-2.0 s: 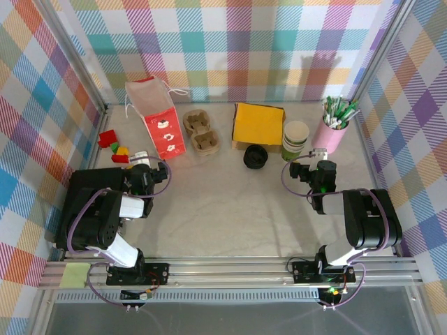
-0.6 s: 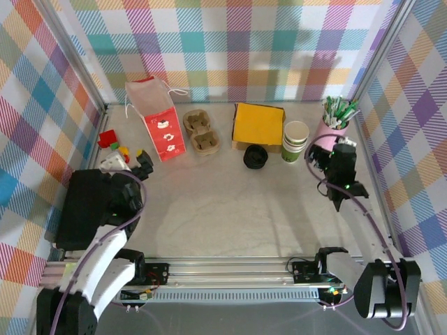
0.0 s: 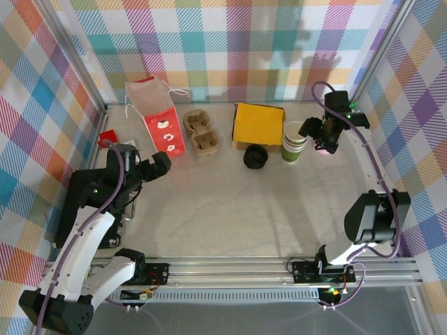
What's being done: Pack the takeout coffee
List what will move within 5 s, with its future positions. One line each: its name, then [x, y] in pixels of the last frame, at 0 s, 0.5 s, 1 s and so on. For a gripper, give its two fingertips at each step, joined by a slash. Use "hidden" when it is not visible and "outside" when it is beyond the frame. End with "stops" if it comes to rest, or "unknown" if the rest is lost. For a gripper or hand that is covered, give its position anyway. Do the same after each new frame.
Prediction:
green paper cup: [295, 136] [295, 136] [297, 128] [283, 137] [248, 172] [231, 193] stops
robot's left gripper: [140, 169]/[164, 159] [152, 172]/[176, 166] [157, 173]/[181, 168] [158, 168]/[182, 164] [159, 168]/[183, 163] [158, 169]/[183, 163] [157, 169]/[182, 164] [154, 169]/[178, 164] stops
robot's right gripper: [305, 134]/[323, 144] [303, 133]/[312, 138] [306, 136]/[308, 136] [307, 119]/[307, 119] [257, 173]/[259, 173] [241, 188]/[243, 188] [237, 191]/[248, 190] [236, 150]/[252, 149] [244, 147]/[258, 146] [243, 151]/[254, 151] [247, 154]/[251, 154]

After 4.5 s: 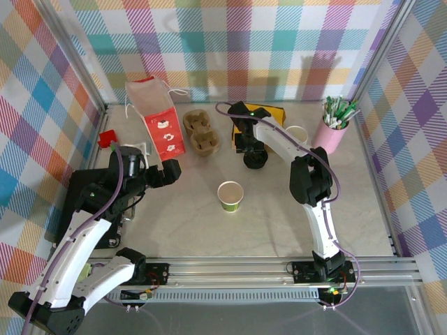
black cup lid: [256, 156] [257, 154] [259, 152] [253, 149] [241, 151] [235, 154] [235, 155] [222, 160] [213, 164] stops
robot's left gripper: [151, 171]/[176, 166] [151, 172]/[176, 166] [151, 172]/[176, 166] [167, 168]/[189, 165] [212, 165]/[230, 168] [221, 158]/[234, 160] [229, 158]/[233, 159] [219, 165]/[223, 165] [202, 169]/[205, 167] [208, 168]/[210, 166] [207, 171]/[209, 168]
robot's right gripper: [243, 151]/[254, 151] [247, 154]/[251, 154] [249, 155]/[251, 155] [245, 141]/[247, 142] [228, 147]/[230, 148] [226, 150]/[228, 151] [227, 148]/[230, 150] [244, 143]/[255, 142] [238, 186]/[243, 172] [228, 181]/[232, 168] [224, 178]/[226, 169]

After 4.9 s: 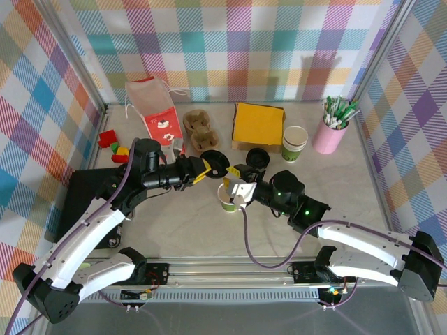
black cup lid: [214, 164] [214, 166] [221, 168] [232, 176] [233, 188] [233, 191] [234, 191] [236, 191] [233, 191] stops
robot's left gripper: [208, 170]/[209, 167] [207, 170]/[209, 167] [185, 166]/[195, 156] [187, 174]/[200, 167] [196, 184]/[209, 178] [199, 184]/[212, 179] [200, 185]/[212, 179] [200, 185]/[212, 180] [199, 186]/[212, 181] stops
robot's right gripper: [224, 179]/[227, 169] [223, 173]/[223, 172] [229, 175]/[229, 175] [247, 175]/[247, 175] [243, 187]/[243, 187] [242, 189]/[243, 190] [244, 189]/[249, 193] [242, 186]/[249, 190] [238, 186]/[245, 190] stops

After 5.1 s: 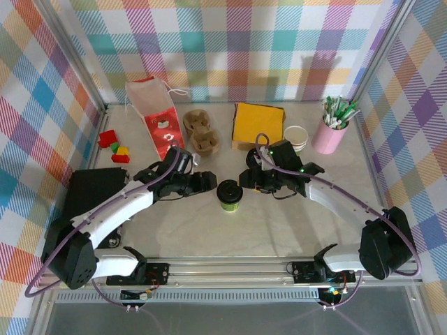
green paper cup: [230, 196] [230, 196] [230, 196] [230, 196] [231, 196] [231, 198] [231, 198] [231, 198] [231, 198] [231, 198] [250, 192]
black cup lid: [230, 192] [230, 192] [230, 192] [230, 192] [231, 193] [231, 193] [231, 193] [231, 193] [231, 193] [231, 193] [251, 187]
robot's left gripper: [202, 188]/[216, 184] [211, 189]/[224, 188] [213, 188]/[225, 187] [216, 190]/[225, 189] [216, 189]/[226, 189] [216, 187]/[229, 186] [198, 175]/[213, 173] [171, 174]/[187, 171] [167, 175]/[184, 172] stops
robot's right gripper: [238, 184]/[247, 187] [239, 186]/[248, 188] [238, 187]/[246, 189] [238, 188]/[246, 189] [238, 188]/[247, 189] [242, 183]/[254, 184] [234, 188]/[249, 185] [224, 195]/[245, 187] [221, 196]/[242, 187] [223, 196]/[240, 188] [235, 193]/[252, 185]

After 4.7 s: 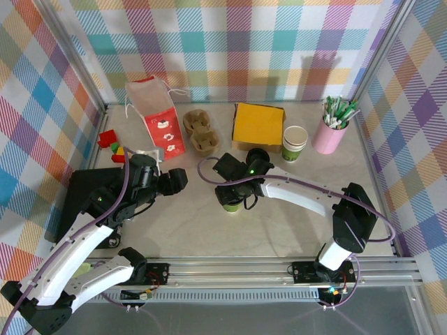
green paper cup: [231, 198] [263, 188] [294, 178] [314, 172] [316, 171] stops
black cup lid: [231, 193] [263, 183] [296, 172] [316, 166] [318, 165] stops
robot's left gripper: [166, 176]/[183, 174] [165, 177]/[183, 174] [165, 177]/[182, 174] [165, 177]/[182, 174] [172, 176]/[189, 174] [189, 164]/[204, 160] [192, 154]/[204, 150] [193, 150]/[199, 147] [195, 148]/[200, 146] [197, 146]/[199, 145] [200, 145]/[200, 144]
robot's right gripper: [224, 196]/[241, 188] [253, 186]/[271, 181] [295, 172]/[314, 173] [311, 161]/[331, 165] [314, 151]/[338, 157] [306, 141]/[330, 148] [294, 152]/[314, 160] stops

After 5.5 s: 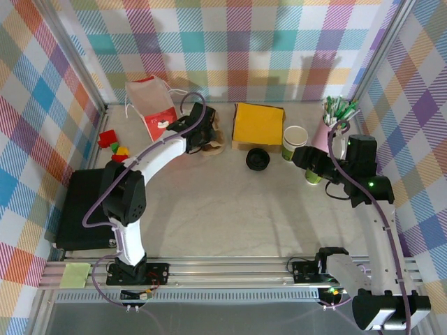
brown pulp cup carrier: [209, 126] [223, 124] [235, 142] [233, 158] [232, 167] [233, 168] [238, 173] [247, 182] [250, 185] [252, 186] [255, 181]
red paper bag: [157, 118] [157, 118] [157, 118] [157, 118] [157, 118] [157, 118] [157, 118] [157, 118] [157, 118] [156, 120] [166, 147]
robot's left gripper: [205, 135]/[205, 135] [212, 133]/[213, 133] [210, 157]/[210, 157] [209, 169]/[209, 169] [209, 170]/[209, 170] [209, 171]/[209, 171] [177, 142]/[196, 141] [131, 116]/[147, 108] [123, 111]/[135, 105] [132, 111]/[133, 111] [142, 135]/[142, 135]
robot's right gripper: [294, 154]/[313, 161] [282, 149]/[296, 150] [241, 157]/[257, 147] [230, 168]/[245, 154] [230, 169]/[241, 157] [230, 167]/[237, 159] [236, 174]/[242, 167] [244, 181]/[251, 175] [247, 184]/[254, 177] [248, 184]/[255, 177] [252, 179]/[258, 172]

